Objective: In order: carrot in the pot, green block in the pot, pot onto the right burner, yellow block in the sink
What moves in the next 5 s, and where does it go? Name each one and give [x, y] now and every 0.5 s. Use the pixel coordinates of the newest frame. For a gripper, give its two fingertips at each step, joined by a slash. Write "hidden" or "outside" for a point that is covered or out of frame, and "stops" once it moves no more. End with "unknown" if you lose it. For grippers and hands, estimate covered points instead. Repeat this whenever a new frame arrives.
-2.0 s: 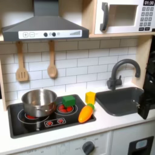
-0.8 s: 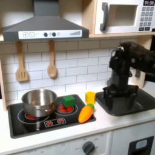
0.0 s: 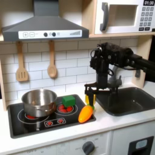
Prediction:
gripper: [93, 104]/[108, 104] [90, 104]/[105, 105] [82, 106]/[96, 109] [82, 108]/[96, 111] [81, 109]/[95, 112] [83, 107]/[96, 110] [84, 108]/[97, 110] [83, 109]/[96, 112] [80, 112]/[93, 115] [81, 115]/[94, 118] [82, 116]/[92, 118]

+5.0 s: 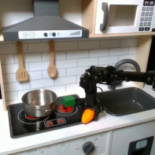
orange toy carrot: [88, 114] [87, 114] [77, 109] [65, 101] [57, 96] [51, 93] [45, 94] [43, 97] [41, 96] [38, 96] [39, 99]
gripper: [82, 116]/[92, 118] [82, 116]/[91, 118] [71, 107]/[82, 107] [59, 101]/[69, 99] [48, 99]/[58, 97] [44, 96]/[53, 94] [38, 96]/[47, 94] [37, 99]/[47, 98] [33, 98]/[43, 97] [32, 96]/[42, 95] [33, 98]/[43, 97]

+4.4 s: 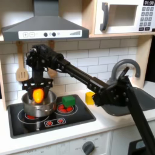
orange toy carrot: [38, 95] [39, 99] [39, 102] [39, 103] [40, 103] [40, 103] [41, 103] stops
gripper: [32, 96]/[42, 95] [32, 98]/[42, 97] [34, 97]/[47, 96] [35, 98]/[48, 97] [37, 92]/[51, 91] [41, 90]/[55, 89] [48, 89]/[61, 88] [55, 91]/[68, 91] [61, 92]/[73, 92] [64, 92]/[76, 92] [64, 94]/[76, 93]

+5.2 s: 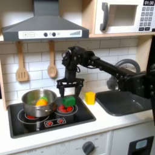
gripper: [62, 95]/[74, 94] [62, 96]/[74, 95] [63, 99]/[74, 97] [63, 100]/[74, 97] [62, 99]/[73, 97] [62, 99]/[73, 97] [61, 99]/[72, 97] [62, 99]/[73, 97] stops

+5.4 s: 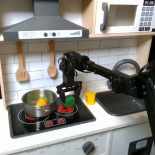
orange toy carrot: [42, 103] [42, 103] [42, 103] [42, 103] [42, 103] [43, 103] [48, 102] [47, 103] [44, 103] [40, 104] [37, 104]
green block: [69, 101] [69, 101] [69, 101] [69, 101] [69, 101] [69, 101] [70, 101] [70, 100] [70, 99] [70, 97] [70, 93]
steel pot: [39, 103] [39, 103] [39, 103] [39, 103] [40, 103] [41, 102] [42, 99] [41, 100] [38, 103] [36, 104] [36, 105]
gripper: [63, 99]/[74, 96] [63, 98]/[75, 95] [63, 98]/[74, 95] [62, 100]/[73, 97] [61, 100]/[72, 98] [63, 101]/[74, 99] [64, 103]/[74, 100] [65, 102]/[73, 101] [64, 101]/[73, 99] [65, 98]/[74, 96] [64, 94]/[73, 92]

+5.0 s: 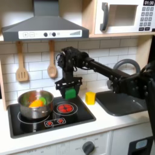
orange toy carrot: [37, 104] [39, 104] [37, 104] [38, 104] [38, 104] [37, 104] [38, 104] [36, 104] [31, 102] [34, 103] [34, 103]
green block: [70, 93] [65, 91] [60, 91] [55, 91] [48, 94] [45, 95] [44, 96] [43, 100] [40, 106] stops
gripper: [64, 94]/[73, 92] [59, 91]/[68, 89] [53, 91]/[63, 89] [47, 92]/[57, 89] [41, 95]/[51, 92] [37, 96]/[47, 93] [37, 97]/[47, 94] [37, 98]/[48, 95] [36, 99]/[49, 96] [38, 96]/[51, 92] [44, 92]/[56, 89]

